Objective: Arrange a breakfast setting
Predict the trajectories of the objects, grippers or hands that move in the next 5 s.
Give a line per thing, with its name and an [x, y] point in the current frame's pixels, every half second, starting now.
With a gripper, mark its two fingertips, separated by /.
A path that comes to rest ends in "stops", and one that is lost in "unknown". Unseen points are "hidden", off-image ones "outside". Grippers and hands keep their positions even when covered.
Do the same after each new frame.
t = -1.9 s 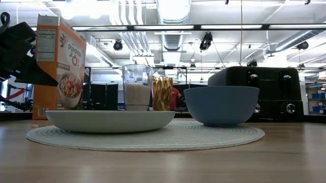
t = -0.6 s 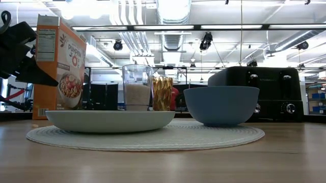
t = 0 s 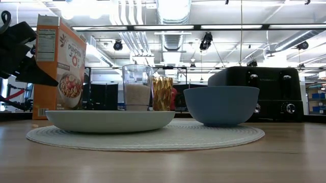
red apple: hidden hidden hidden hidden hidden hidden [246, 3] [177, 12] [179, 27] [180, 47] [173, 68]
robot's right gripper: outside outside outside outside outside outside outside/[216, 10] [156, 26]/[166, 35] [159, 23]/[167, 42] [173, 40]/[181, 50] [162, 72]/[173, 75]

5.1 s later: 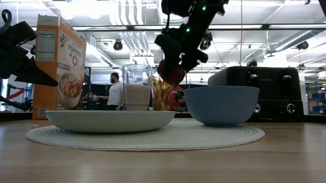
red apple: [172, 72] [171, 88] [171, 101] [169, 108] [167, 109] stops
robot's left gripper: [57, 84]/[57, 84] [57, 84]/[57, 84] [57, 84]/[57, 84] [57, 84]/[57, 84] [57, 84]/[57, 84] [57, 84]/[57, 84] [57, 83]/[57, 83] [58, 82]/[58, 82] [67, 39]/[67, 39] [61, 38]/[61, 38] [59, 50]/[59, 50]
robot's right gripper: [161, 74]/[173, 77] [160, 95]/[171, 96] [160, 104]/[171, 104] [159, 112]/[172, 113] [158, 110]/[174, 112] [164, 72]/[177, 78] [166, 48]/[177, 51] [158, 48]/[170, 52] [160, 59]/[173, 63] stops

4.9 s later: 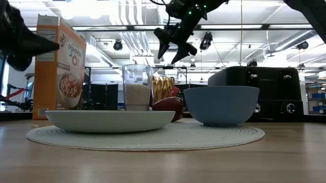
robot's left gripper: [59, 45]/[59, 45] [57, 59]/[57, 59] [51, 69]/[51, 69] stops
robot's right gripper: [159, 58]/[171, 63] [159, 58]/[171, 63] [157, 57]/[169, 63] [146, 68]/[158, 74] [145, 72]/[159, 75] [151, 74]/[165, 75] [149, 71]/[162, 73] [150, 71]/[162, 73] [151, 72]/[159, 73] [144, 69]/[155, 72] [146, 69]/[156, 70]

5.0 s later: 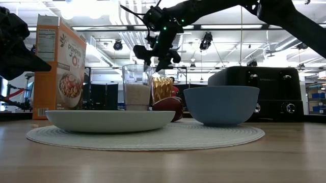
gold textured cup: [162, 97] [162, 97] [162, 97] [160, 98] [160, 98] [160, 98] [160, 98] [157, 97] [142, 96] [147, 97] [147, 97]
spoon with teal and white handle: hidden hidden hidden hidden hidden hidden hidden hidden [146, 89] [148, 67] [152, 28]
robot's right gripper: [146, 69]/[156, 70] [148, 70]/[157, 71] [151, 72]/[156, 72] [143, 69]/[154, 72] [146, 68]/[156, 69] [145, 70]/[154, 71] [145, 75]/[155, 76] [147, 76]/[152, 76] [149, 74]/[150, 74] [153, 53]/[153, 53] [159, 17]/[159, 17]

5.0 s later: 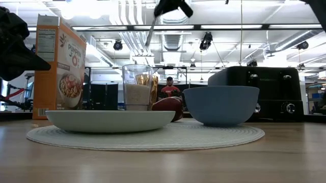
spoon with teal and white handle: [152, 28] [172, 13] [194, 46] [216, 78] [238, 110] [234, 113] [230, 115] [226, 117] [238, 134] [247, 139] [247, 139]
robot's right gripper: [159, 17]/[159, 17] [159, 1]/[159, 1] [169, 8]/[169, 8] [168, 32]/[168, 32] [176, 59]/[176, 59] [181, 85]/[181, 85] [179, 87]/[179, 88] [177, 86]/[178, 87] [174, 86]/[180, 90] [163, 74]/[174, 82] [177, 9]/[181, 21]

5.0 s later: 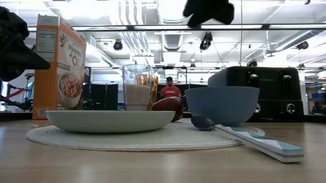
robot's right gripper: [177, 9]/[181, 21] [221, 9]/[220, 18] [232, 29]/[231, 37] [231, 50]/[231, 55] [237, 52]/[237, 55] [237, 54]/[237, 57] [243, 48]/[244, 51] [245, 56]/[248, 60] [246, 57]/[248, 61] stops

